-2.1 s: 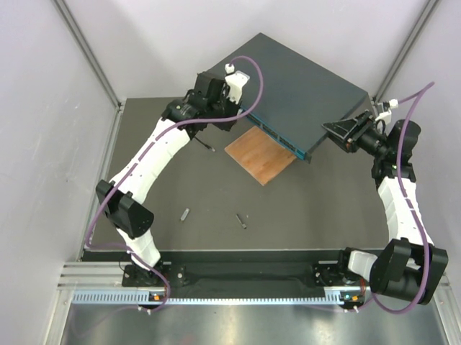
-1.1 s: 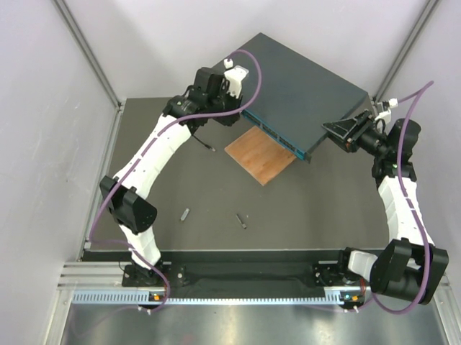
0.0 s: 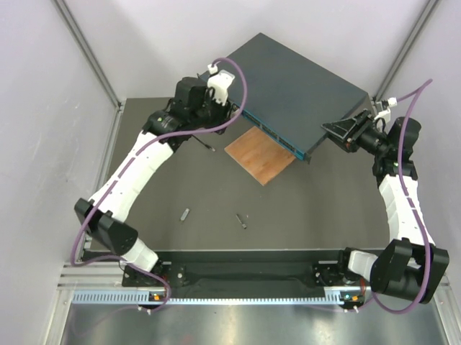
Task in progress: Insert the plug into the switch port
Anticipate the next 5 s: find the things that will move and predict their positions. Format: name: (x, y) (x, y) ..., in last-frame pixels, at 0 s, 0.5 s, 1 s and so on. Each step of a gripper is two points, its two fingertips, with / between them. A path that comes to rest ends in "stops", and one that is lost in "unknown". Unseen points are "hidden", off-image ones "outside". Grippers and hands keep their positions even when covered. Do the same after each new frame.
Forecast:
robot's left gripper: (219, 115)/(229, 121) (226, 125)/(226, 125) (235, 121)/(235, 121) (240, 116)/(240, 116) (241, 115)/(241, 115) (243, 115)/(243, 115) (229, 132)/(234, 136) (235, 196)/(234, 213) (248, 227)/(242, 238) (245, 224)/(242, 228) (245, 220)/(245, 220)
robot's right gripper: (323, 126)/(325, 132) (322, 126)/(325, 132) (322, 126)/(325, 132) (322, 126)/(325, 132) (322, 126)/(325, 132) (322, 126)/(325, 132) (322, 127)/(325, 133) (314, 129)/(325, 135) (327, 136)/(340, 139) (329, 138)/(343, 140) (334, 131)/(349, 128)

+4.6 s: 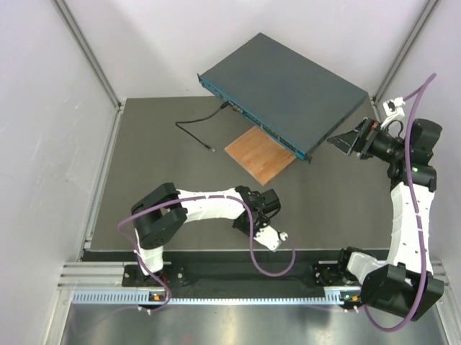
small silver transceiver plug: hidden hidden (233, 196) (235, 193) (238, 191) (241, 173) (244, 154) (246, 139) hidden (234, 129) (239, 142)
robot's left gripper: (244, 226)/(243, 228) (246, 216)/(246, 216) (238, 208)/(238, 208) (239, 207)/(239, 207) (240, 207)/(240, 207) (238, 195)/(236, 205) (226, 154)/(236, 169) (240, 141)/(251, 152) (245, 141)/(249, 145) (234, 135)/(235, 136) (243, 149)/(243, 150)
robot's right gripper: (329, 138)/(342, 140) (334, 129)/(349, 125) (279, 152)/(284, 138) (235, 189)/(234, 177) (229, 195)/(229, 191) (228, 176)/(228, 175) (248, 122)/(248, 122) (245, 125)/(246, 125) (242, 133)/(243, 132) (241, 132)/(251, 124) (244, 139)/(248, 123)

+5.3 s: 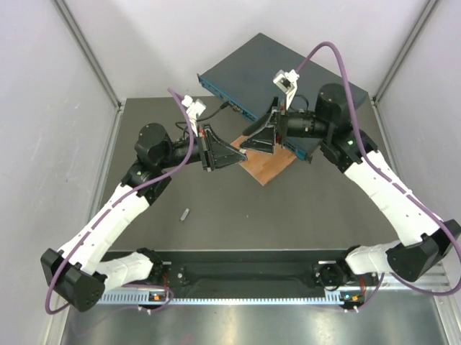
small silver transceiver plug: (243, 149) (241, 149) (235, 140) (228, 141) (227, 138) (226, 138) (228, 134) (236, 128) (233, 135) (232, 138) (231, 140)
robot's left gripper: (246, 155)/(246, 155) (242, 151)/(245, 154) (208, 136)/(220, 149) (213, 145)/(223, 157) (217, 142)/(224, 150) (220, 145)/(223, 147) (222, 148)/(224, 150) (228, 140)/(230, 142) (227, 149)/(229, 152) stops
robot's right gripper: (240, 143)/(243, 133) (239, 142)/(239, 142) (236, 132)/(236, 132) (227, 134)/(227, 134) (223, 134)/(223, 134) (220, 131)/(226, 134) (260, 104)/(272, 103) (337, 110)/(350, 113) (259, 130)/(266, 128) (231, 136)/(235, 135) (230, 135)/(230, 135)

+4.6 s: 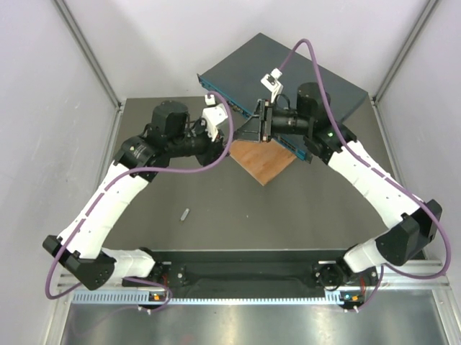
robot's right gripper: (230, 136)/(233, 135) (231, 136)/(231, 136) (231, 139)/(231, 139) (230, 139)/(230, 139) (244, 122)/(253, 125) (287, 109)/(294, 107) (239, 140)/(245, 138) (236, 144)/(240, 143) (236, 145)/(236, 145) stops

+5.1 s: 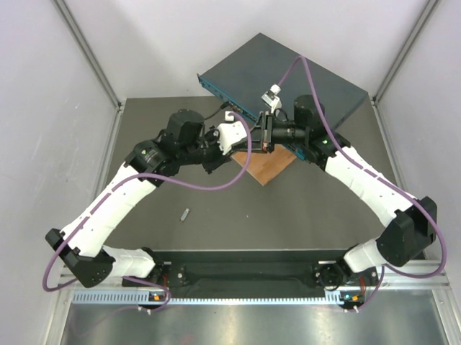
small silver transceiver plug: hidden (232, 149) hidden hidden hidden hidden hidden hidden hidden (229, 130) (229, 126)
robot's left gripper: (229, 155)/(231, 158) (227, 156)/(229, 159) (222, 153)/(224, 156) (223, 148)/(225, 150) (225, 150)/(228, 153) (226, 138)/(229, 140) (225, 128)/(228, 130) (230, 126)/(232, 128) (229, 137)/(232, 139) (226, 138)/(229, 141) (225, 133)/(228, 135)
robot's right gripper: (234, 148)/(234, 148) (245, 128)/(252, 132) (317, 104)/(335, 102) (356, 118)/(364, 132) (327, 115)/(335, 125) (324, 119)/(326, 126) (324, 119)/(327, 126) (324, 119)/(327, 127) (338, 117)/(347, 127) (301, 105)/(311, 101) (231, 123)/(237, 122)

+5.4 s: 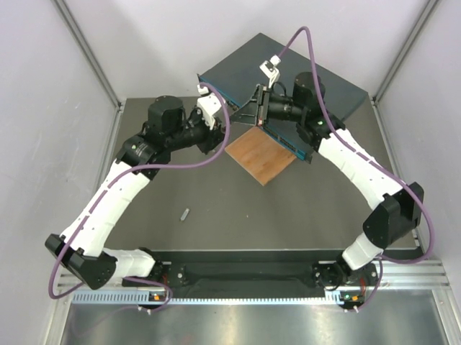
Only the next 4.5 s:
small silver transceiver plug: (228, 125) (227, 127) (228, 127) (229, 127) (228, 123) (226, 116) (224, 109) (226, 114) (233, 115) hidden
robot's left gripper: (226, 132)/(228, 135) (223, 127)/(229, 134) (222, 132)/(228, 139) (224, 134)/(226, 137) (222, 137)/(224, 139) (218, 128)/(220, 130) (218, 125)/(221, 127) (221, 126)/(223, 127) (230, 127)/(232, 128) (233, 127)/(235, 128)
robot's right gripper: (227, 119)/(228, 119) (226, 124)/(226, 124) (227, 121)/(227, 121) (227, 120)/(228, 123) (261, 87)/(267, 91) (360, 108)/(369, 117) (342, 117)/(347, 130) (337, 111)/(339, 119) stops

